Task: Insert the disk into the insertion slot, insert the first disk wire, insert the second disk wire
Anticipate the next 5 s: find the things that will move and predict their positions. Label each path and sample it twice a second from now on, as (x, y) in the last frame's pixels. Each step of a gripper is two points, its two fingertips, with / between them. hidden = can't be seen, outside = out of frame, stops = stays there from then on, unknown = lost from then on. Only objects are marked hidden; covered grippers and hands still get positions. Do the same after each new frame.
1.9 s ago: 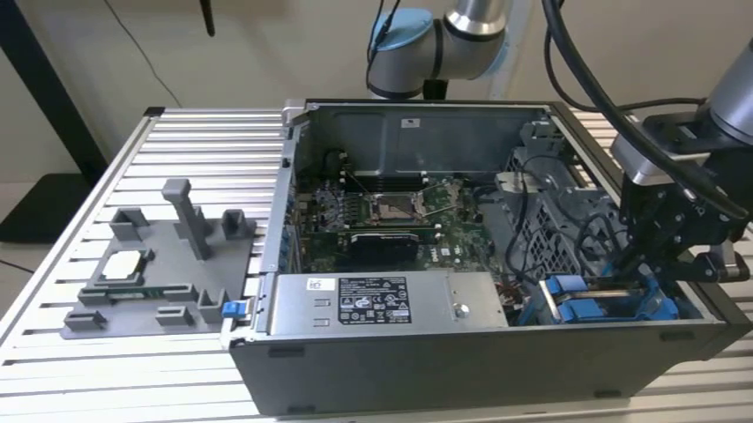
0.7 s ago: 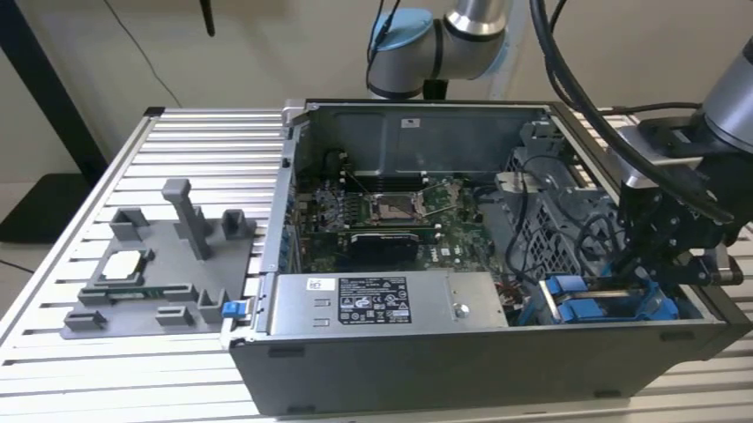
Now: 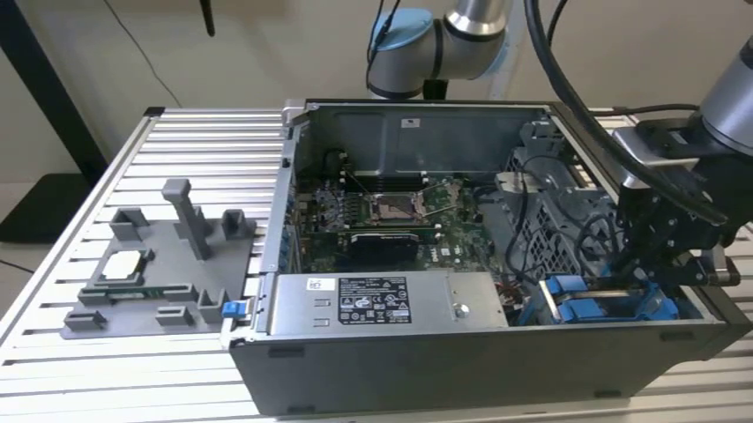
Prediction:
gripper: (620, 264)/(635, 289) (614, 232)/(658, 306) (617, 229)/(662, 303) (620, 224)/(666, 298) (623, 219)/(671, 293) (627, 213)/(676, 288) (628, 210)/(678, 285) (632, 210)/(682, 284) (638, 209)/(690, 283) (645, 209)/(698, 282) (654, 208)/(708, 281)

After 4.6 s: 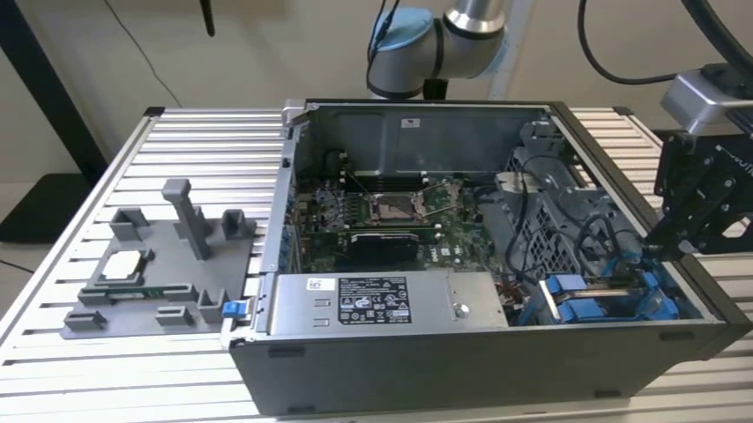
gripper: (647, 209)/(700, 282) (656, 208)/(710, 281) (661, 208)/(717, 281) (657, 209)/(712, 281) (655, 209)/(708, 281) (651, 208)/(703, 280) (648, 207)/(698, 279) (646, 206)/(693, 279) (644, 204)/(689, 276) (648, 207)/(693, 281) (649, 211)/(695, 286)

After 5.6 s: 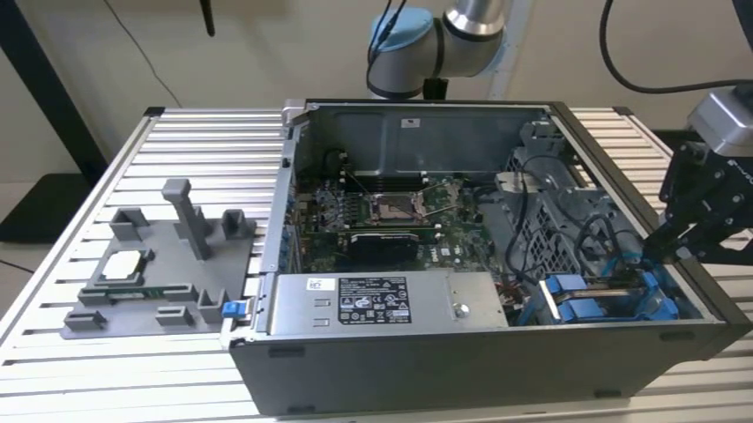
black disk power wire: (625, 239) (625, 238) (625, 237) (624, 235) (624, 234) (624, 233) (622, 228) (619, 223) (615, 221) (609, 221) (604, 221)
gripper: (649, 212)/(693, 287) (648, 212)/(693, 287) (658, 254)/(658, 254) (657, 253)/(657, 253) (657, 252)/(657, 252) (658, 246)/(658, 246) (657, 239)/(657, 239) (654, 234)/(654, 234) (648, 231)/(648, 231) (640, 230)/(640, 230) (629, 230)/(629, 230)

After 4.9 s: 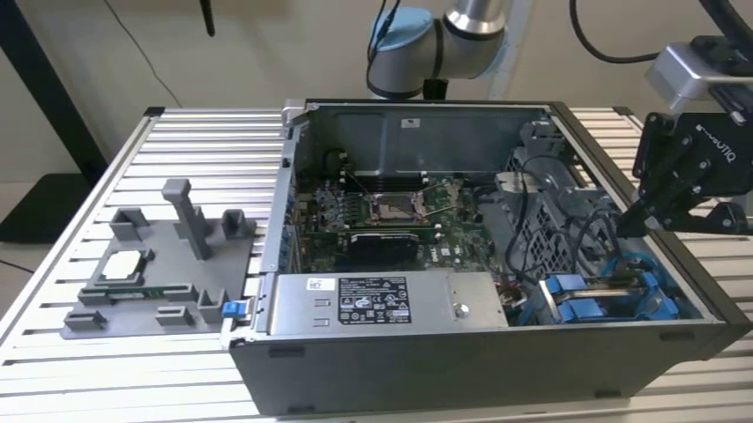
black disk power wire: (605, 221) (599, 223) (595, 226) (593, 229) (591, 232) (591, 235) (593, 238) (595, 241) stops
gripper: (632, 230)/(632, 230) (621, 230)/(621, 230) (614, 232)/(614, 232) (610, 236)/(610, 236) (608, 241)/(608, 241) (608, 245)/(608, 245) (610, 250)/(610, 250) (613, 256)/(613, 256) (616, 260)/(616, 260) stops

